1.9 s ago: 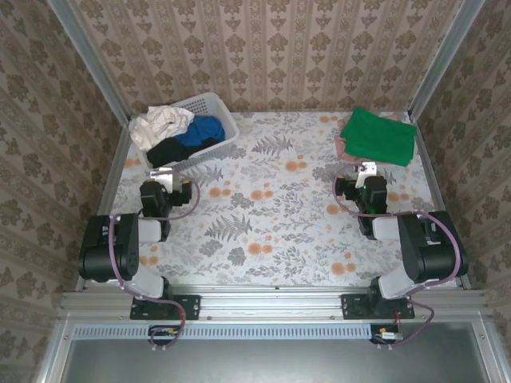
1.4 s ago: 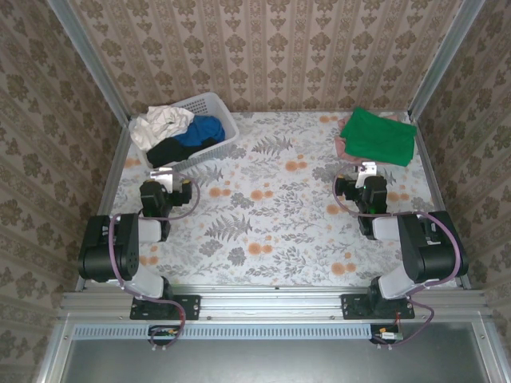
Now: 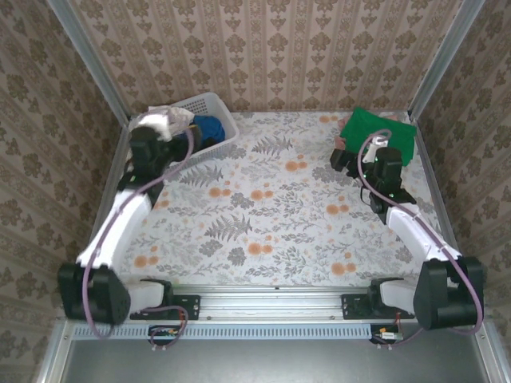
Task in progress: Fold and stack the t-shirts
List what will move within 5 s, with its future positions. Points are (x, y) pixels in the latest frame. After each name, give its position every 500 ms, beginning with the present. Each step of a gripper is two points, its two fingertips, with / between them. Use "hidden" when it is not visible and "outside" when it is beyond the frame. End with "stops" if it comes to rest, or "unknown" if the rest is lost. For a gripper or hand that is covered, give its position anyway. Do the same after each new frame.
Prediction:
white plastic laundry basket: (185, 132) (185, 132) (179, 141) (174, 149) (170, 155) (167, 162) (164, 165) (162, 164) (159, 163) (154, 163) (145, 164)
white t-shirt with robot print: (160, 126) (160, 126) (152, 141) (146, 153) (143, 160) (140, 167) (137, 171) (133, 171) (129, 170) (124, 172) (117, 176)
blue t-shirt: (200, 131) (200, 131) (193, 138) (187, 143) (184, 147) (180, 150) (177, 152) (174, 152) (171, 152) (165, 151) (154, 151)
black t-shirt: (176, 151) (176, 151) (179, 160) (181, 168) (179, 175) (178, 182) (176, 186) (172, 184) (168, 183) (163, 181) (156, 179)
robot's left gripper: (163, 131)/(193, 129) (216, 132)/(238, 144) (228, 143)/(236, 150) (219, 149)/(222, 151) (204, 137)/(223, 145) (193, 180)/(211, 184) (201, 189)/(214, 192) (195, 184)/(208, 187) (183, 202)/(194, 203) (168, 196)/(182, 197) (169, 198)/(172, 199)
robot's right gripper: (336, 151)/(361, 156) (325, 167)/(349, 171) (326, 172)/(351, 177) (326, 172)/(350, 176) (325, 175)/(350, 180) (325, 174)/(350, 179) (324, 175)/(349, 179) (324, 175)/(349, 180) stops

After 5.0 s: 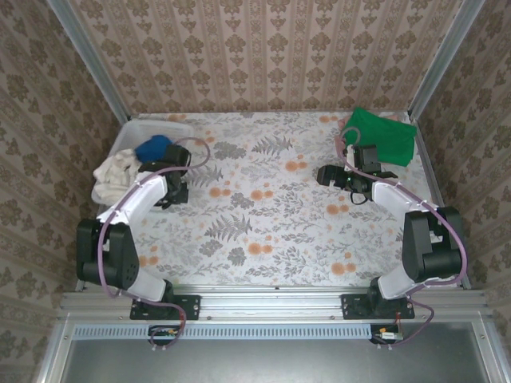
white plastic laundry basket: (145, 164) (133, 146) (137, 136) stops
white t-shirt with robot print: (117, 176) (109, 164) (115, 148) (117, 146) (117, 146) (117, 146) (117, 146) (117, 146) (117, 146) (119, 145) (126, 130)
blue t-shirt: (154, 151) (137, 136) (143, 126) stops
black t-shirt: (156, 179) (150, 157) (154, 146) stops
robot's left gripper: (169, 199)/(172, 199) (168, 171)/(170, 171) (170, 159)/(172, 160) (169, 157)/(181, 161) (138, 147)/(169, 147) (130, 163)/(159, 157) (137, 151)/(161, 146) (124, 149)/(148, 142) (109, 157)/(127, 150) (124, 155)/(125, 155) (125, 108)/(125, 108)
robot's right gripper: (321, 176)/(345, 181) (322, 176)/(346, 181) (322, 177)/(346, 182) (322, 176)/(346, 181) (322, 176)/(347, 181) (313, 170)/(339, 172) (310, 169)/(335, 169) (309, 171)/(334, 171) (305, 168)/(330, 168) stops

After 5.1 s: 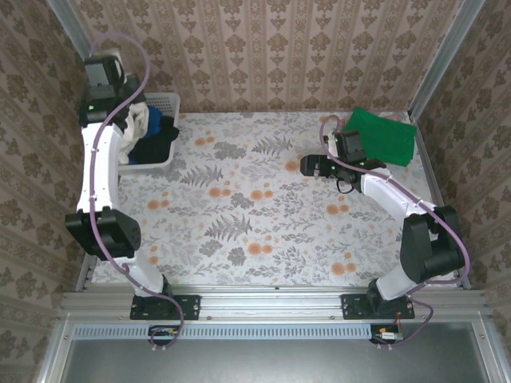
white t-shirt with robot print: (128, 126) (214, 109) (283, 141) (271, 185) (268, 194) (268, 163) (268, 170) (267, 188) (267, 188) (254, 188) (246, 188)
robot's left gripper: (128, 86)/(129, 86) (228, 36)/(228, 36) (191, 116)/(205, 118) (223, 151)/(243, 155) (256, 169)/(260, 171) (233, 128)/(234, 128) (220, 207)/(227, 208) (220, 175)/(238, 177) (256, 182)/(257, 183) (201, 201)/(201, 201) (206, 188)/(225, 193)
robot's right gripper: (304, 165)/(329, 166) (302, 158)/(327, 158) (306, 163)/(331, 164) (312, 183)/(335, 187) (311, 199)/(322, 202) (325, 139)/(326, 139) (315, 191)/(326, 190) (310, 179)/(324, 181) (326, 182)/(341, 186) stops

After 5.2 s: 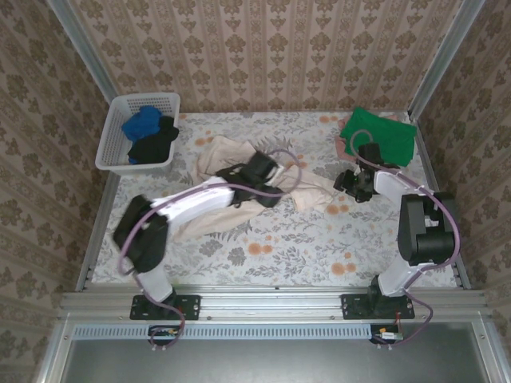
white t-shirt with robot print: (246, 188) (246, 188) (251, 181) (279, 159) (301, 162) (289, 187) (289, 186) (290, 186) (285, 169) (270, 128) (264, 152)
robot's left gripper: (259, 183)/(275, 194) (289, 195)/(304, 207) (289, 191)/(289, 191) (311, 87)/(311, 87) (202, 149)/(216, 151) (212, 189)/(229, 190) (223, 202)/(244, 202) (238, 202)/(244, 202) (192, 145)/(193, 145) (177, 55)/(177, 55) (159, 105)/(160, 105)
robot's right gripper: (337, 187)/(350, 193) (334, 184)/(344, 190) (333, 184)/(334, 184) (364, 115)/(364, 115) (278, 150)/(279, 150) (276, 174)/(288, 175) (322, 137)/(337, 142) (322, 147)/(324, 148) (338, 123)/(338, 123) (345, 72)/(345, 72) (353, 104)/(353, 104)

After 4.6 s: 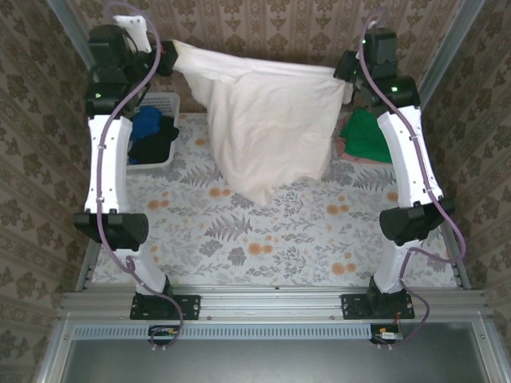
white t-shirt with robot print: (267, 120) (263, 160) (263, 184) (264, 192) (264, 192) (267, 192) (271, 193) (274, 196) (273, 198) (271, 203) (271, 203)
robot's left gripper: (173, 46)/(173, 46) (165, 153)/(166, 153) (174, 224)/(184, 220) (223, 172)/(235, 171) (224, 168)/(229, 167) (214, 171)/(214, 171) (201, 172)/(202, 172) (229, 160)/(236, 160) (205, 178)/(211, 177) (194, 189)/(202, 187) (207, 137)/(220, 138)
robot's right gripper: (350, 61)/(351, 61) (340, 141)/(341, 141) (328, 205)/(339, 207) (328, 178)/(342, 181) (343, 190)/(343, 190) (365, 204)/(365, 205) (383, 200)/(386, 203) (350, 170)/(363, 178) (309, 180)/(324, 185) (324, 186)/(339, 192) (311, 179)/(326, 184)

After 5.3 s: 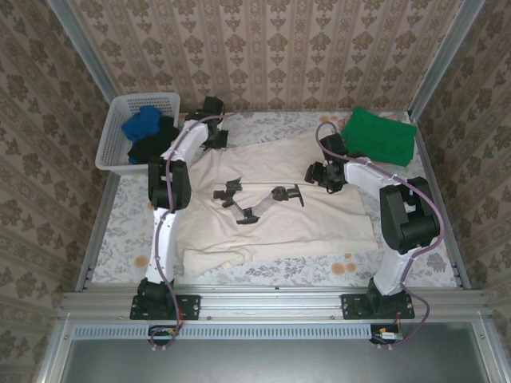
white t-shirt with robot print: (271, 203) (269, 200) (270, 201) (270, 201) (267, 199) (255, 189) stops
robot's left gripper: (215, 145)/(216, 145) (189, 130)/(191, 129) (196, 144)/(207, 143) (195, 146)/(209, 146) (206, 147)/(207, 147) (196, 102)/(198, 102) (190, 128)/(208, 128) (183, 182)/(211, 182) (200, 221)/(223, 220) (209, 226)/(235, 226) (211, 210)/(236, 208)
robot's right gripper: (310, 179)/(325, 184) (311, 183)/(325, 188) (307, 172)/(322, 177) (308, 145)/(323, 150) (308, 141)/(321, 145) (319, 144)/(329, 148) (315, 146)/(326, 150) (306, 179)/(321, 182) (324, 223)/(340, 226) (336, 211)/(352, 217) (302, 218)/(319, 220)

